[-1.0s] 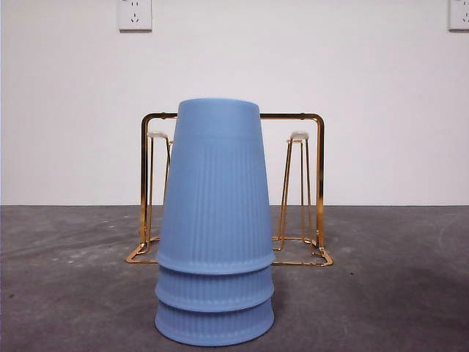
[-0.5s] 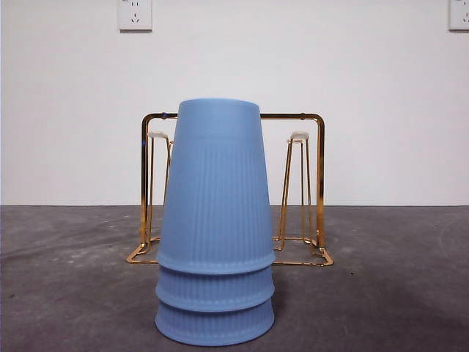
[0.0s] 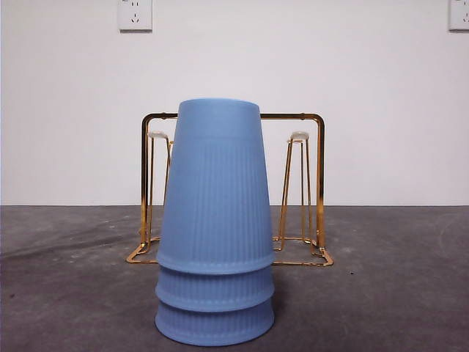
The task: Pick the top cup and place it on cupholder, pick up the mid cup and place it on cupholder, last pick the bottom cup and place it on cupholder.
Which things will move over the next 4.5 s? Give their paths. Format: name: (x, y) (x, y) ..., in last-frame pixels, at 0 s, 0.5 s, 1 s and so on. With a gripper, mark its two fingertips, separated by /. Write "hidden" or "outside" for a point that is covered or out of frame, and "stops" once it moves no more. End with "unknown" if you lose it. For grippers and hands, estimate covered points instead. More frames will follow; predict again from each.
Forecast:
black robot gripper: outside outside outside outside outside outside outside (177, 10)/(266, 78) (166, 95)/(260, 138) (180, 128)/(254, 144)

